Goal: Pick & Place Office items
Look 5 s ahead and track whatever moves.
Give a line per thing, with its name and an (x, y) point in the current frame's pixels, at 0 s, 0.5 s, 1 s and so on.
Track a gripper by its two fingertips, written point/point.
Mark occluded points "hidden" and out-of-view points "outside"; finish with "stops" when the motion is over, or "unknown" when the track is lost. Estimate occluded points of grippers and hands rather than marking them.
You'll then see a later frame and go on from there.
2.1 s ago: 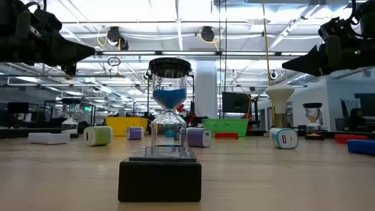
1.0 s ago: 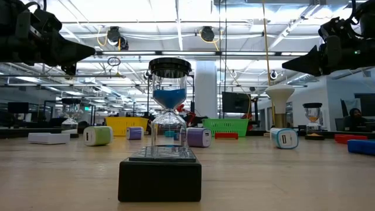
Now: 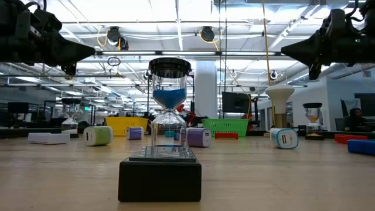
robot's left gripper: (95, 51)/(95, 51) (95, 51)/(95, 51) (95, 51)/(95, 51) (95, 51)/(95, 51) (94, 36)/(94, 36) (94, 29)/(93, 29) (92, 22)/(92, 22) (107, 49)/(107, 49) (112, 56)/(112, 56) (85, 67)/(93, 64) (68, 83)/(85, 79)
robot's right gripper: (282, 59)/(282, 59) (281, 58)/(281, 58) (279, 54)/(279, 54) (279, 45)/(279, 45) (284, 18)/(284, 18) (250, 16)/(250, 16) (227, 36)/(227, 36) (220, 62)/(220, 62) (222, 75)/(222, 75) (222, 74)/(222, 74) (223, 77)/(223, 77)

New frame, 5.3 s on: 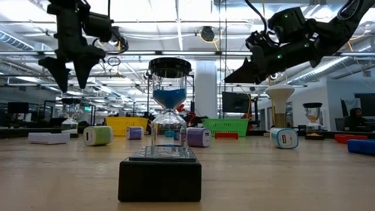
small hourglass with white sand: (70, 118) (76, 118) (76, 117) (75, 115) (112, 75) (132, 111) (131, 116) (129, 120) stops
robot's left gripper: (64, 92)/(81, 89) (63, 104)/(79, 102) (69, 111)/(85, 108) (72, 108)/(84, 105) (108, 71)/(118, 66) (129, 102)/(137, 101) (125, 110)/(134, 110) (124, 111)/(134, 112) (121, 106)/(130, 108) (123, 93)/(131, 95) (147, 69)/(149, 69)

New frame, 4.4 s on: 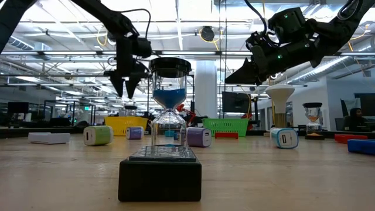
small red stapler: (226, 135) (226, 135) (226, 135) (226, 135) (226, 135) (226, 135) (226, 135) (226, 135) (226, 135) (223, 122) (229, 99)
robot's left gripper: (122, 97)/(130, 99) (141, 71)/(145, 71) (170, 79)/(170, 79) (173, 53)/(173, 52) (169, 62)/(169, 62) stops
robot's right gripper: (225, 81)/(225, 81) (226, 83)/(226, 83) (227, 86)/(227, 86) (226, 83)/(226, 83) (227, 84)/(227, 84) (229, 94)/(234, 96) (225, 118)/(228, 117) (224, 130)/(226, 129) (224, 139)/(226, 138) (222, 124)/(225, 125) (228, 97)/(233, 98)

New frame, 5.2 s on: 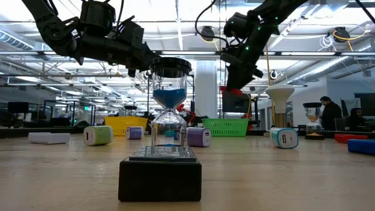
small red stapler: (231, 90) (221, 82) (221, 98) (222, 112) (222, 120) (223, 125) hidden hidden hidden hidden hidden
robot's right gripper: (227, 91)/(232, 93) (217, 83)/(224, 85) (217, 99)/(224, 100) (220, 115)/(226, 115) (217, 117)/(218, 115) (217, 128)/(217, 125) (218, 129)/(217, 125) (216, 116)/(216, 112) (220, 89)/(220, 89) (244, 79)/(244, 79) (243, 63)/(243, 63)

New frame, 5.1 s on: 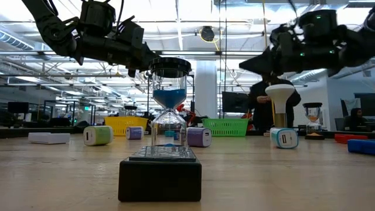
pink USB charger: (277, 134) (277, 134) (277, 134) (277, 134) (277, 134) (277, 134) (277, 134) (277, 134) (277, 134) (258, 134) (251, 134)
robot's left gripper: (169, 63)/(169, 62) (169, 63)/(169, 62) (169, 63)/(169, 62) (169, 63)/(169, 62) (169, 63)/(169, 62) (169, 61)/(169, 61) (169, 61)/(170, 61) (167, 72)/(168, 72) (167, 75)/(167, 74) (165, 82)/(165, 81) (164, 85)/(164, 84)
robot's right gripper: (239, 65)/(239, 65) (234, 69)/(234, 70) (236, 83)/(236, 83) (250, 95)/(250, 95) (245, 99)/(245, 99) (277, 109)/(278, 109) (280, 118)/(288, 118) (281, 133)/(288, 134) (285, 142)/(289, 142) (262, 130)/(263, 130) (258, 128)/(263, 129)

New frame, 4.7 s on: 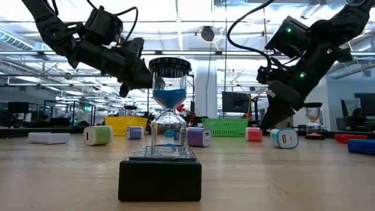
pink USB charger: (253, 134) (250, 133) (239, 121) (213, 85) (206, 72) (205, 70) (202, 77) hidden hidden hidden hidden
robot's left gripper: (163, 86)/(164, 85) (164, 85)/(164, 84) (164, 84)/(165, 84) (166, 83)/(171, 65) (191, 81)/(201, 57) (214, 83)/(222, 62) (213, 80)/(218, 70) (180, 72)/(183, 63) (58, 51)/(50, 37) outside outside
robot's right gripper: (260, 129)/(263, 129) (253, 132)/(258, 132) (241, 131)/(243, 131) (206, 82)/(209, 82) (205, 77)/(207, 77) (204, 75)/(207, 75) (204, 74)/(207, 73) (211, 79)/(216, 75) (216, 84)/(217, 84) (221, 88)/(221, 88) (221, 88)/(221, 88)

